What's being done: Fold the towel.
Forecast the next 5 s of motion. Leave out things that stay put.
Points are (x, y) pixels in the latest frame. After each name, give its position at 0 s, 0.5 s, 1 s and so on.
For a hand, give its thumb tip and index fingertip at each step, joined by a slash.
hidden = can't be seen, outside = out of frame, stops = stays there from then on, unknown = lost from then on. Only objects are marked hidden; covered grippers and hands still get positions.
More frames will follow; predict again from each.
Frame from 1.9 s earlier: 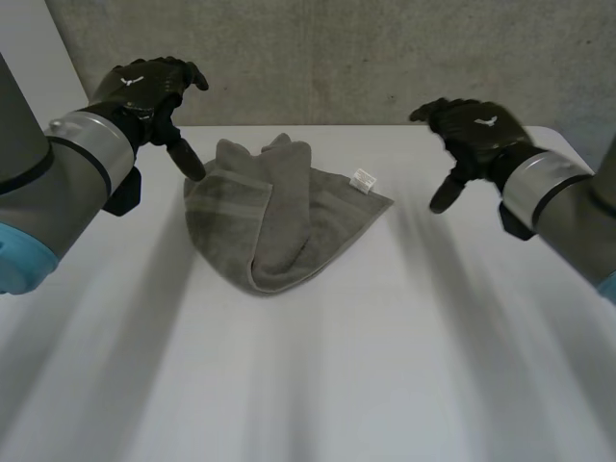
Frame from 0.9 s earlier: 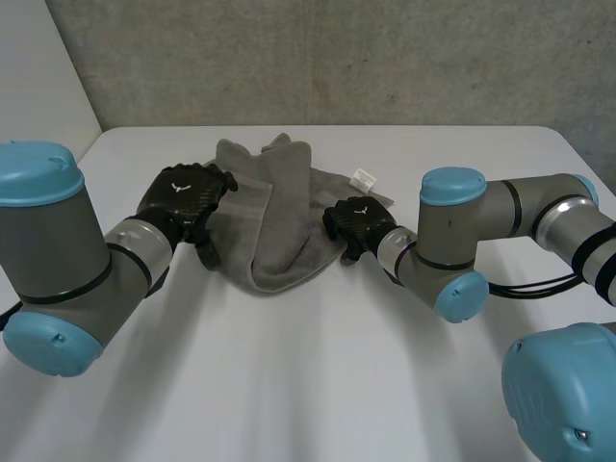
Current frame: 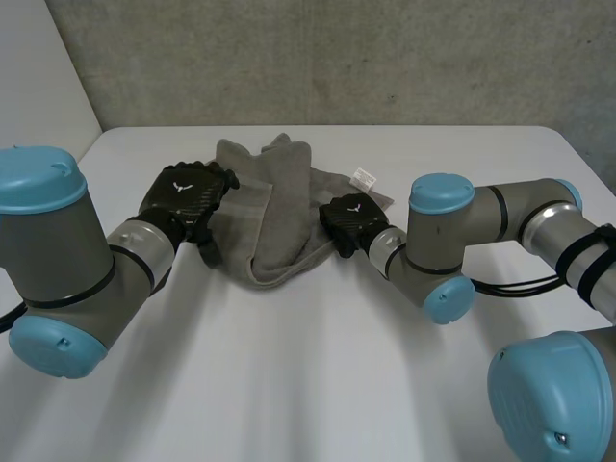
grey towel: (273, 212) (292, 214) (303, 217) (303, 219) (308, 236) (298, 257) (300, 260) (299, 260) (298, 260) (301, 267) (312, 135)
left robot hand: (214, 263)/(236, 187) (232, 285)/(260, 205) (256, 299)/(292, 228) (288, 283)/(313, 256) (254, 246)/(272, 221) (240, 266)/(255, 243) (239, 274)/(254, 252) (231, 270)/(246, 249) (223, 265)/(238, 247) (214, 279)/(230, 260) outside
right robot hand: (342, 249)/(328, 230) (393, 258)/(378, 238) (423, 267)/(406, 249) (421, 272)/(405, 256) (424, 265)/(404, 250) (380, 276)/(363, 262) (388, 320)/(366, 282) (384, 315)/(365, 286) (381, 310)/(365, 290) (388, 305)/(370, 289) outside

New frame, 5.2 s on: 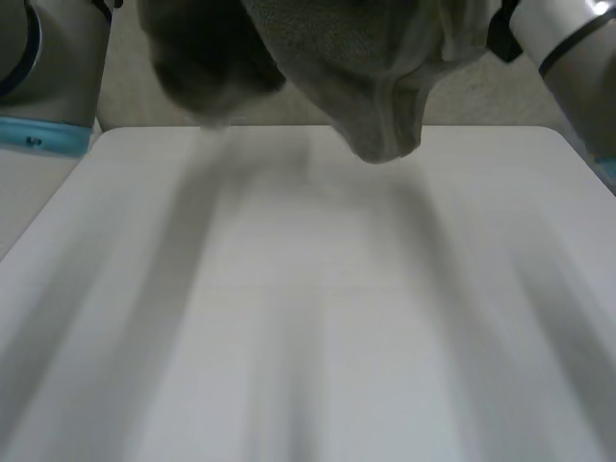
grey towel: (318, 43) (313, 224) (319, 241) (321, 256) (325, 259) (324, 258) (321, 257) (312, 257) (299, 259) stops
left robot hand: outside (232, 267)/(245, 243) (230, 303)/(259, 233) (241, 272)/(281, 209) (247, 256)/(289, 213) (227, 250)/(263, 217) (200, 247)/(228, 221) (170, 262)/(193, 238) (138, 288)/(159, 263) (105, 268)/(124, 246) (98, 205)/(116, 185)
right robot hand: outside (411, 269)/(391, 251) (431, 273)/(409, 250) (437, 299)/(397, 256) (437, 320)/(386, 258) (437, 327)/(384, 259) (437, 330)/(383, 261) (446, 330)/(400, 268) (460, 327)/(427, 277) (479, 279)/(452, 243) (485, 210)/(461, 187)

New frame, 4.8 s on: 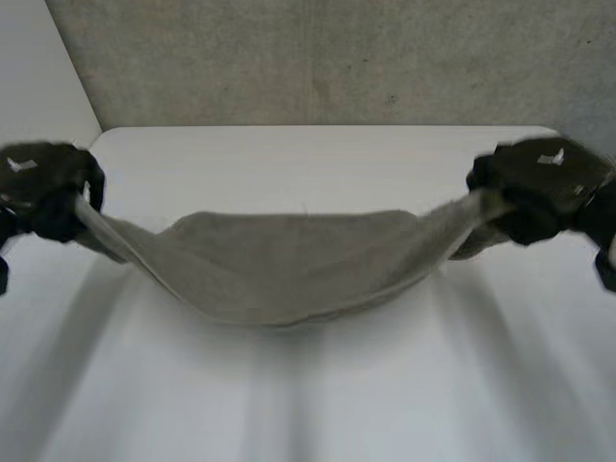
grey towel: (289, 261) (303, 260) (305, 251) (307, 242) (308, 240) (308, 241) (308, 241) (307, 243) (304, 249) (309, 232) (316, 209)
left robot hand: (75, 223)/(95, 203) (132, 178)/(146, 158) (140, 207)/(154, 186) (149, 235)/(161, 215) (152, 257)/(164, 231) (151, 271)/(165, 237) (147, 275)/(161, 241) (127, 246)/(139, 218) (87, 179)/(99, 153) (79, 164)/(90, 138) (80, 163)/(90, 135)
right robot hand: (502, 217)/(475, 189) (460, 200)/(440, 186) (466, 232)/(448, 213) (472, 264)/(455, 240) (475, 280)/(460, 255) (477, 282)/(463, 258) (481, 276)/(468, 254) (490, 247)/(475, 226) (504, 190)/(484, 171) (520, 176)/(499, 156) (535, 172)/(515, 151)

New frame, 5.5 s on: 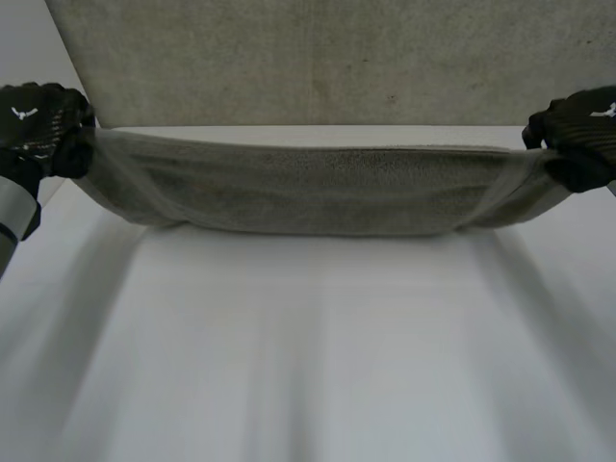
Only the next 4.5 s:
grey towel: (322, 187) (318, 218) (320, 236) (321, 242) (322, 241) (328, 241) (334, 248) (340, 260) stops
left robot hand: (81, 162)/(90, 133) (121, 182)/(130, 157) (146, 202)/(156, 153) (141, 212)/(148, 142) (147, 268)/(158, 189) (152, 271)/(161, 191) (154, 274)/(162, 193) (154, 276)/(162, 194) (157, 278)/(166, 195) (162, 282)/(173, 199)
right robot hand: (551, 168)/(531, 146) (505, 189)/(485, 166) (487, 218)/(461, 171) (495, 222)/(468, 150) (498, 290)/(469, 228) (504, 283)/(483, 244) (436, 264)/(419, 236) (320, 236)/(302, 210) (367, 253)/(331, 199) (436, 305)/(404, 251)

